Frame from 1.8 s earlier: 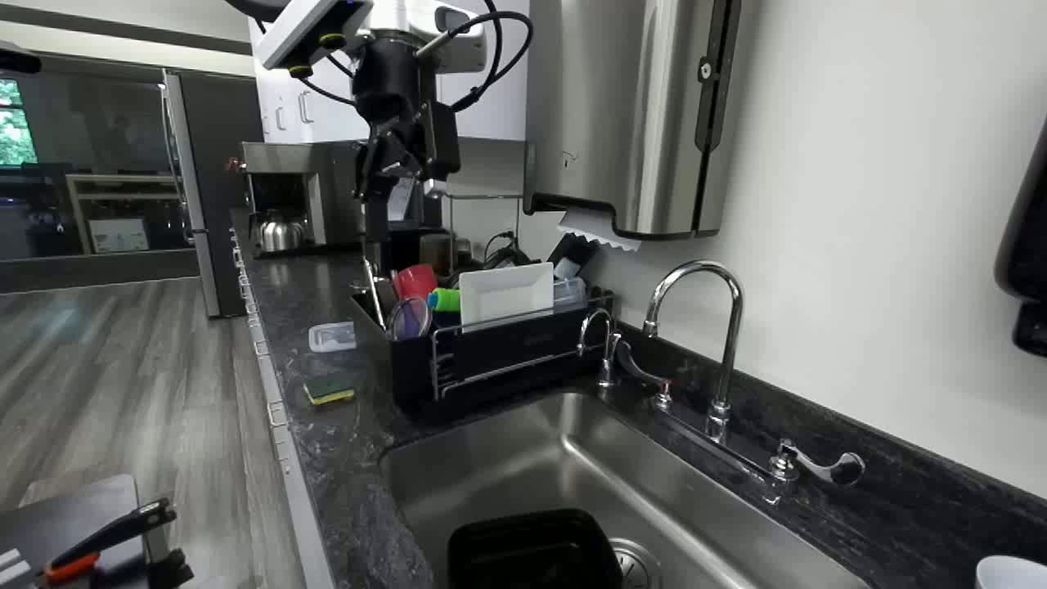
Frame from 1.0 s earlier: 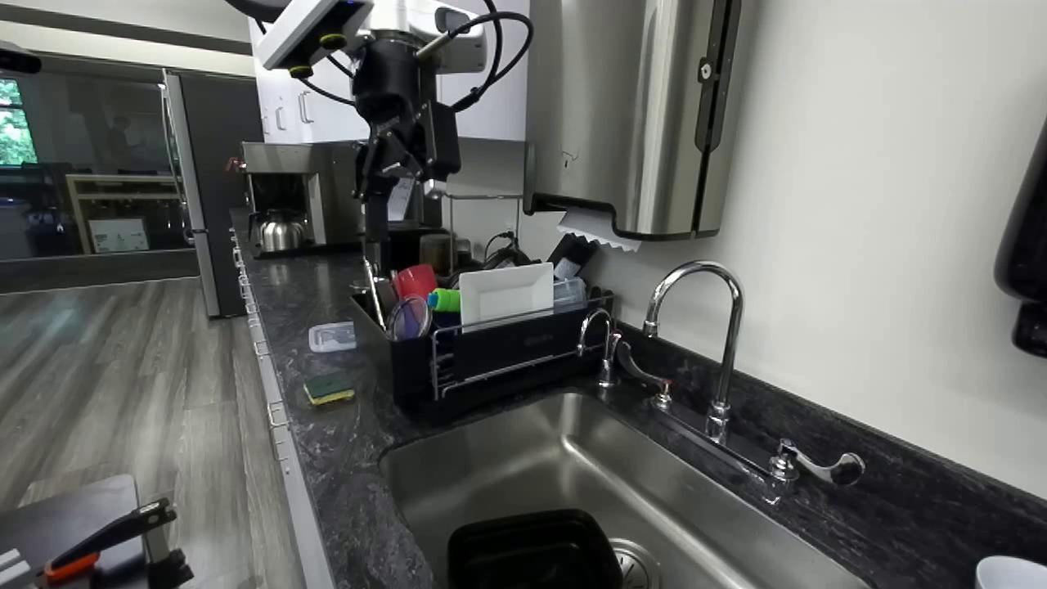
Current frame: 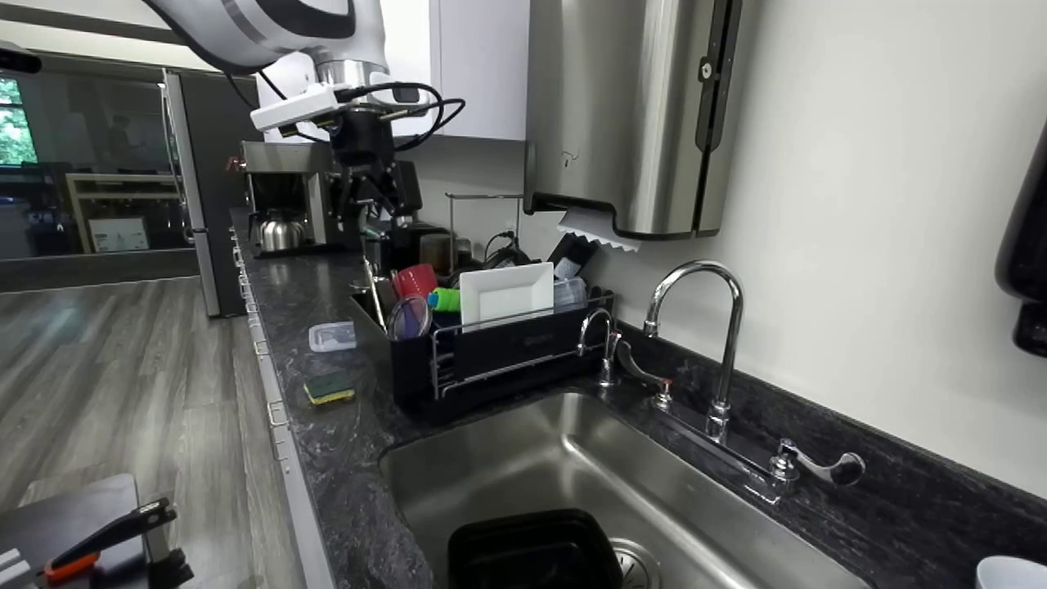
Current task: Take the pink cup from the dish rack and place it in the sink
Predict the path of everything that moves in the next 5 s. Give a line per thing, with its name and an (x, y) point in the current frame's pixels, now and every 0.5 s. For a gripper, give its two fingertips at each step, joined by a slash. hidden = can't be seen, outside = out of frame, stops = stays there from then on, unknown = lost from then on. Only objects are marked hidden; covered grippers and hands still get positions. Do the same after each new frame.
gripper: (404, 246)/(359, 249) (402, 258)/(363, 259) (409, 241)/(376, 243) (415, 243)/(387, 247) (417, 250)/(392, 255) (426, 262)/(401, 267) (432, 266)/(405, 272) (433, 269)/(406, 276) (439, 275)/(415, 281) (435, 281)/(425, 284) (431, 281)/(430, 281)

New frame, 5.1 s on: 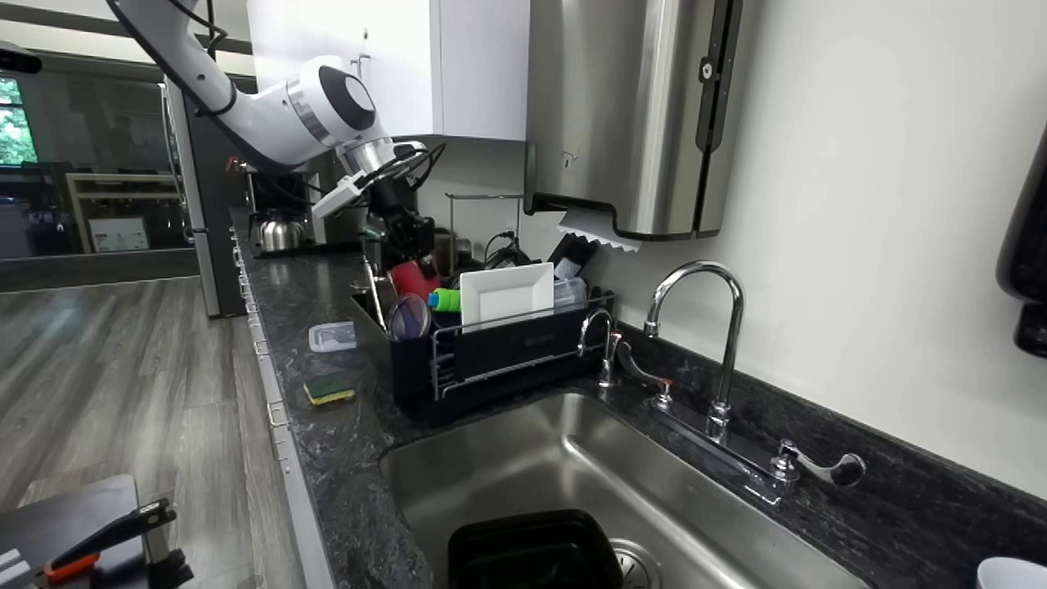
pink plastic cup: (417, 285) (420, 239) (436, 203) (483, 202) (533, 213) (578, 236) (613, 280) (615, 378) (630, 404) (630, 406) (622, 445)
gripper: (432, 276)/(431, 276) (431, 228)/(430, 228) (450, 191)/(449, 191) (502, 193)/(500, 193) (558, 203)/(556, 204) (603, 223)/(601, 223) (638, 269)/(636, 268) (631, 391)/(630, 389) (648, 418)/(647, 416) (649, 420)/(647, 417) (638, 458)/(637, 456)

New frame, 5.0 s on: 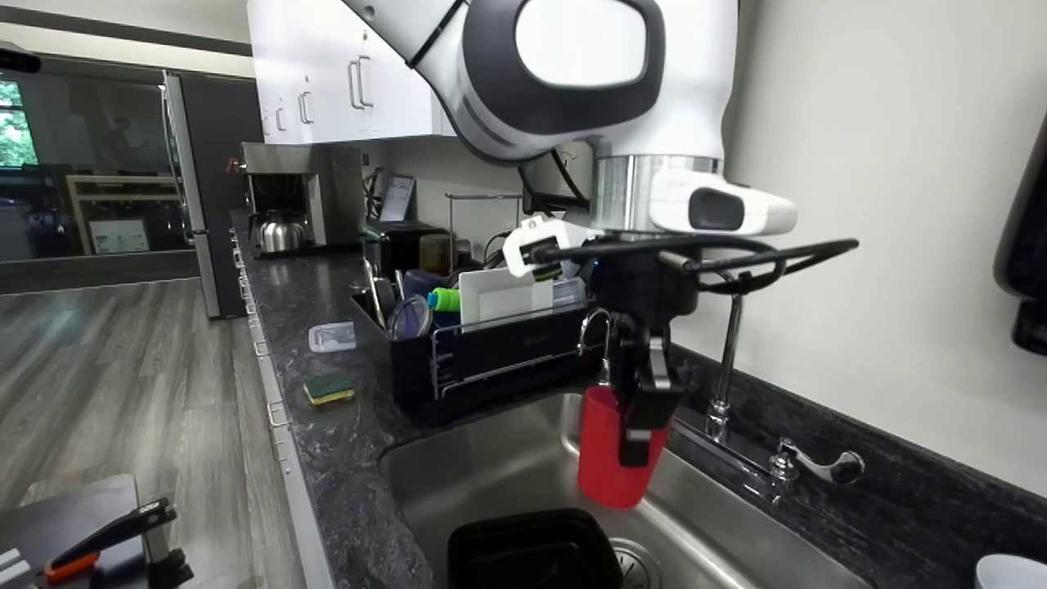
pink plastic cup: (622, 445) (631, 512) (628, 564) (627, 586) (627, 587) (627, 587) (624, 587) (619, 587) (613, 587) (626, 587) (655, 587)
gripper: (638, 458)/(637, 456) (646, 535)/(645, 532) outside outside outside outside outside outside outside outside outside

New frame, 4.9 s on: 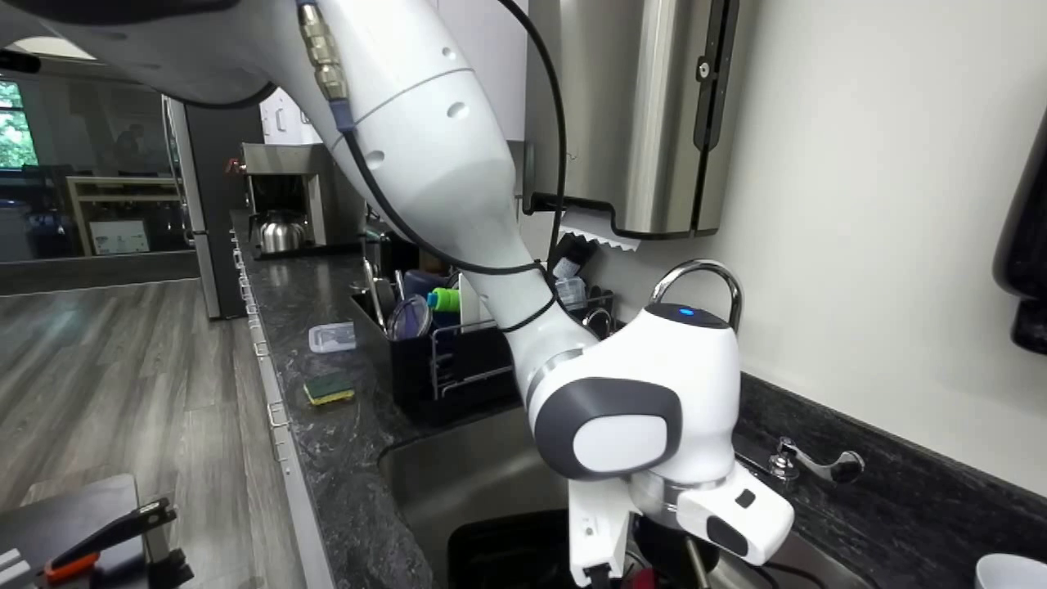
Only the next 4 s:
pink plastic cup: (651, 587) (666, 587) (681, 587) (681, 587) hidden hidden hidden hidden hidden
gripper: outside outside outside outside outside outside/(693, 582) outside/(649, 544) outside/(539, 548) (445, 585)/(433, 516)

